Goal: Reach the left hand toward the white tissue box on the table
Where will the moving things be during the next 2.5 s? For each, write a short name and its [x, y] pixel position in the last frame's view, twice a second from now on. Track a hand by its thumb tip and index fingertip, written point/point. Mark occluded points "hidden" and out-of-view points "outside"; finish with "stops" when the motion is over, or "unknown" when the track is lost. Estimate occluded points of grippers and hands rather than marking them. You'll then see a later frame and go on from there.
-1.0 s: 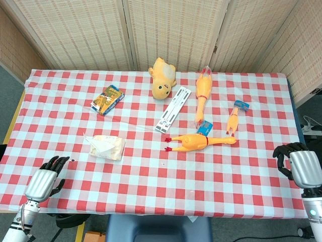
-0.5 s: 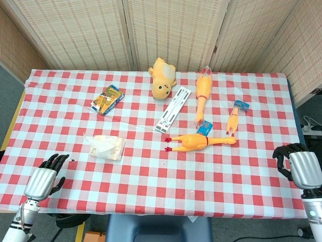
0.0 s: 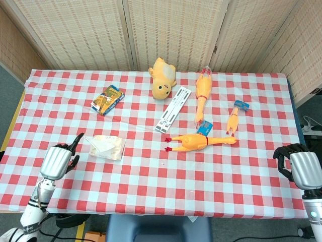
left robot hand: [78, 156]/[83, 134] [97, 153]/[104, 136] [104, 149]/[106, 143] [102, 147]/[106, 140] [98, 145]/[103, 136] [95, 142]/[97, 138]

